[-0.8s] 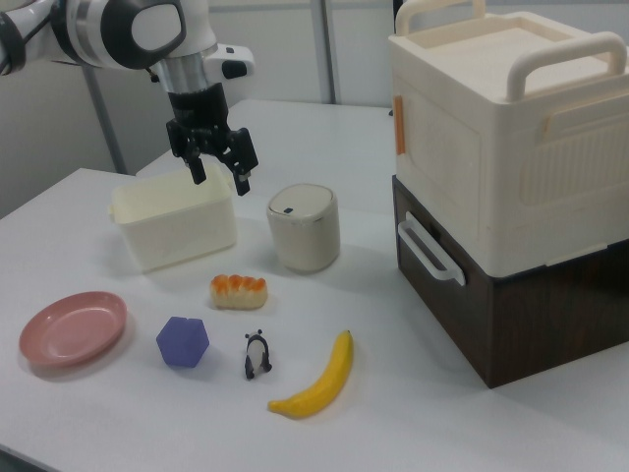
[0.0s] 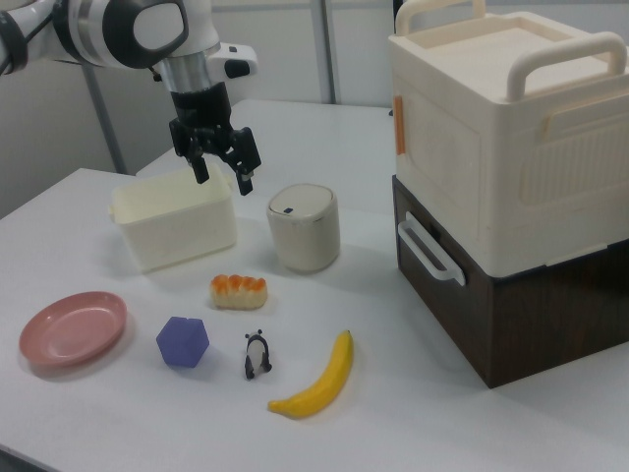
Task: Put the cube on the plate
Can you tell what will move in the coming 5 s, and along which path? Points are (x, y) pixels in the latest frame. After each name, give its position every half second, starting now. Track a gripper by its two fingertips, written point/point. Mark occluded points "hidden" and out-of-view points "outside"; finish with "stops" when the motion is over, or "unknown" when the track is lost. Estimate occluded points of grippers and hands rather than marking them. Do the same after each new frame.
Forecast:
purple cube: (183, 342) (183, 342) (183, 342) (183, 342) (183, 342) (175, 334) (157, 313) (138, 292) (110, 305) (79, 326) (68, 334)
black robot gripper: (202, 181)/(247, 193) (173, 180)/(218, 188) (153, 198)/(200, 205) (151, 250)/(198, 257) (148, 302)/(196, 309) (141, 325)/(187, 333) (127, 305)/(169, 314) (114, 284)/(150, 295) (83, 296)/(122, 301) (48, 316)/(92, 313) (76, 281)/(122, 280)

